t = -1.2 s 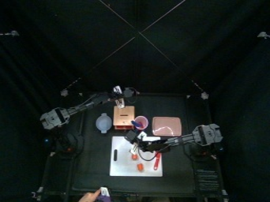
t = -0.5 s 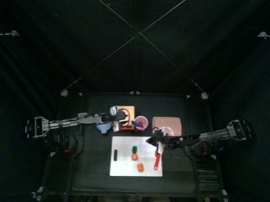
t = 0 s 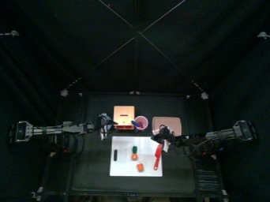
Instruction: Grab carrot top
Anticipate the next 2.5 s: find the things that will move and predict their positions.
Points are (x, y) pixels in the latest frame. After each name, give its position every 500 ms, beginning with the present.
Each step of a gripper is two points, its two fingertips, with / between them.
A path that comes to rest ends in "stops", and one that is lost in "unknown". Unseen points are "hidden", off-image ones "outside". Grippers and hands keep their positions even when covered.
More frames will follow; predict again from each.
robot's left gripper: (118, 123)/(119, 132) (117, 125)/(118, 133) (117, 125)/(118, 133) (128, 128)/(129, 136) (127, 129)/(131, 138) (129, 142)/(137, 148)

